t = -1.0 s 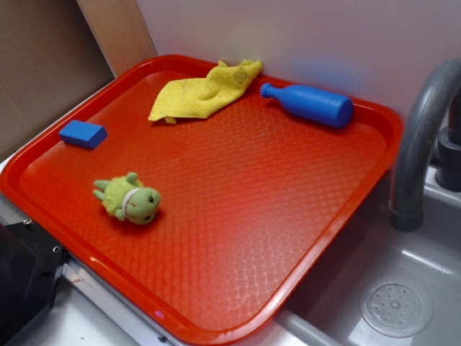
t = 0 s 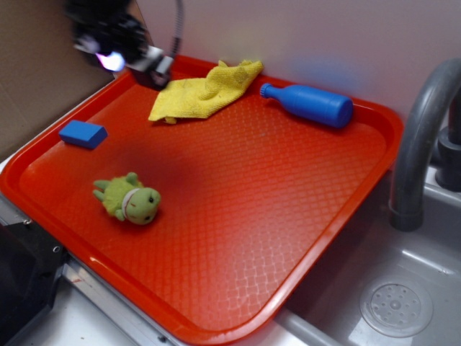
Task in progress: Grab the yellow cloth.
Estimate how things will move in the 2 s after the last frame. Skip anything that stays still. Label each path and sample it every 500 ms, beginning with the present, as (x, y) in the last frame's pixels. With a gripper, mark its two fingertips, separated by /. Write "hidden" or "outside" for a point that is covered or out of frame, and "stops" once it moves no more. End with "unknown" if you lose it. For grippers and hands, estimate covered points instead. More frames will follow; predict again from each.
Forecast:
robot's right gripper: (114, 65)/(153, 77) (195, 58)/(228, 69) (195, 60)/(228, 71) (205, 79)/(225, 86) (199, 44)/(210, 47)

